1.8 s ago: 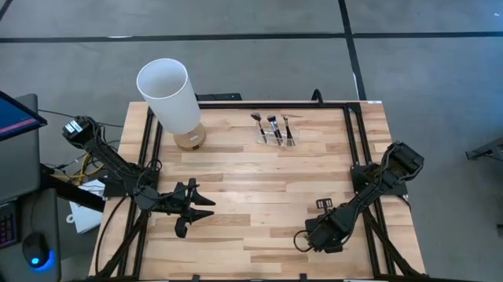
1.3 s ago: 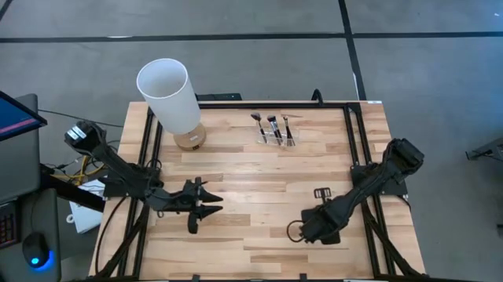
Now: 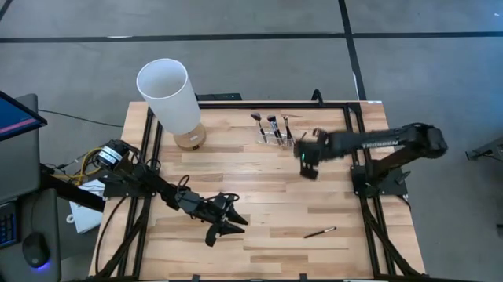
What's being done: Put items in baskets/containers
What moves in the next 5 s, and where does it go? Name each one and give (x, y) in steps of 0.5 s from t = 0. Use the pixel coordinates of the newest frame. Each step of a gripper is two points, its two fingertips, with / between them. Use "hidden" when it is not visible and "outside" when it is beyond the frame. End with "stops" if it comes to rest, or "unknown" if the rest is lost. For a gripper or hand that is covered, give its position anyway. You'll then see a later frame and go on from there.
slim black makeup brush: (300, 140) (302, 138) (303, 136) (304, 136) (304, 136) (304, 137) (308, 138) (308, 139) (306, 138) (316, 141) (324, 144)
robot's left gripper: (247, 225)/(245, 232) (252, 206)/(250, 213) (232, 209)/(227, 216) (221, 206)/(216, 213) stops
robot's right gripper: (305, 157)/(306, 154) (310, 130)/(313, 129) (306, 132)/(309, 132) (304, 131)/(307, 132) (303, 131)/(306, 132) (305, 134)/(308, 135) (309, 136)/(309, 136) (308, 136)/(309, 136) (304, 134)/(304, 134) (311, 138)/(311, 138) (323, 141)/(329, 142)

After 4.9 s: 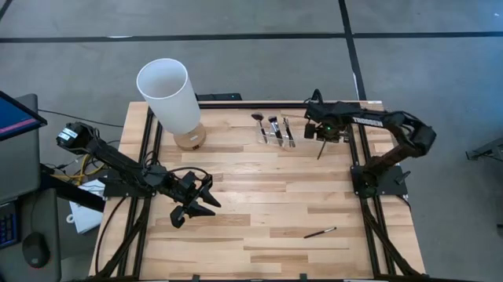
slim black makeup brush: (324, 144) (325, 146) (321, 145) (323, 145) (325, 146) (322, 144) (314, 136) (300, 126) (291, 129) (290, 131) (289, 132)
robot's right gripper: (323, 140)/(327, 141) (323, 145)/(329, 147) (320, 144)/(325, 146) (323, 146)/(325, 147) (324, 149)/(325, 149) (323, 148)/(323, 148) (317, 136)/(318, 136) (295, 117)/(296, 117) (288, 125)/(289, 125) (287, 130)/(289, 129) (292, 149)/(294, 148)

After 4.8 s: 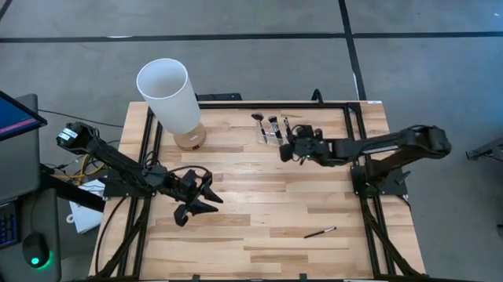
robot's left gripper: (223, 203)/(219, 210) (220, 208)/(216, 215) (220, 201)/(215, 209) (226, 193)/(221, 201) (230, 192)/(226, 200) (230, 188)/(228, 196) (234, 194)/(233, 202) (242, 197)/(241, 204) stops
robot's right gripper: (286, 136)/(288, 135) (297, 178)/(299, 178) (313, 215)/(315, 216) (308, 219)/(310, 218) (315, 233)/(317, 231) (320, 226)/(320, 224) (330, 233)/(329, 227) (325, 236)/(324, 230) stops

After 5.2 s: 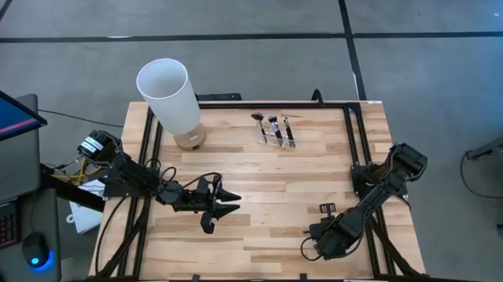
thin silver-tipped makeup brush: (320, 230) (320, 230) (310, 221) (296, 209) (294, 208) (292, 209) (287, 207) (282, 202) (280, 203) (276, 202) (273, 203)
robot's left gripper: (241, 199)/(240, 206) (241, 199)/(240, 206) (241, 199)/(240, 206) (241, 199)/(240, 207) (251, 209)/(251, 215) (268, 208)/(268, 213) (270, 207)/(271, 207) (271, 210)/(273, 210) (272, 201)/(274, 201) (271, 207)/(274, 206) (273, 207)/(274, 207)
robot's right gripper: (326, 233)/(325, 229) (326, 230)/(325, 230) (318, 221)/(318, 220) (300, 208)/(300, 207) (298, 206)/(297, 205) (302, 206)/(302, 205) (291, 202)/(291, 201) (287, 197)/(286, 196) (288, 200)/(288, 199) (282, 198)/(281, 197) (279, 199)/(278, 198)

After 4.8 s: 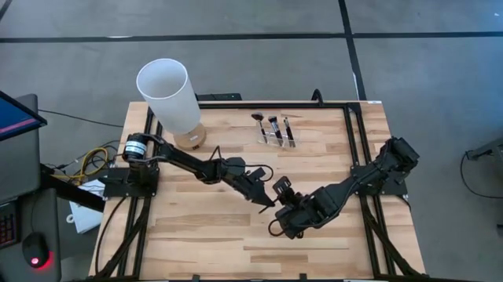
thin silver-tipped makeup brush: (273, 203) (273, 202) (276, 194) (277, 190) (277, 195) (276, 196) (276, 188) (280, 172) (281, 139) (281, 129) (283, 127)
robot's left gripper: (272, 207)/(274, 207) (274, 206)/(274, 206) (282, 192)/(282, 192) (281, 191)/(281, 192) (280, 196)/(280, 198) (279, 200)/(279, 202) (280, 192)/(280, 194) (261, 169)/(264, 177) (241, 170)/(242, 180) (240, 177)/(240, 186) (240, 177)/(240, 185)
robot's right gripper: (279, 198)/(279, 197) (280, 198)/(279, 196) (290, 187)/(291, 184) (294, 191)/(296, 187) (277, 192)/(283, 182) (271, 192)/(274, 186) (271, 189)/(271, 188) (277, 168)/(277, 168) (281, 136)/(281, 136) (274, 129)/(274, 128) (279, 125)/(279, 124)

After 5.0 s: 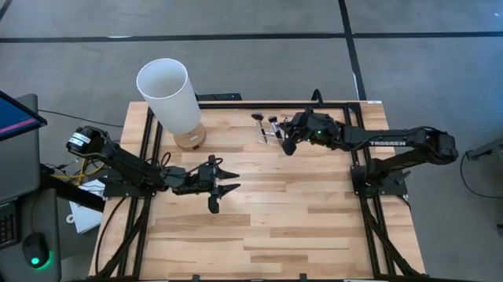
robot's left gripper: (240, 177)/(240, 185) (240, 177)/(240, 184) (240, 177)/(240, 184) (240, 177)/(240, 184) (240, 177)/(240, 184) (240, 177)/(240, 184) (240, 177)/(241, 185) (239, 179)/(239, 187) (238, 156)/(238, 164) (237, 157)/(236, 165) (214, 163)/(213, 167)
robot's right gripper: (279, 125)/(279, 124) (282, 123)/(283, 123) (284, 119)/(284, 118) (288, 122)/(288, 121) (288, 123)/(288, 123) (286, 126)/(286, 126) (284, 134)/(284, 134) (278, 147)/(278, 147) (282, 157)/(282, 157) (280, 155)/(280, 155) (295, 157)/(295, 157)

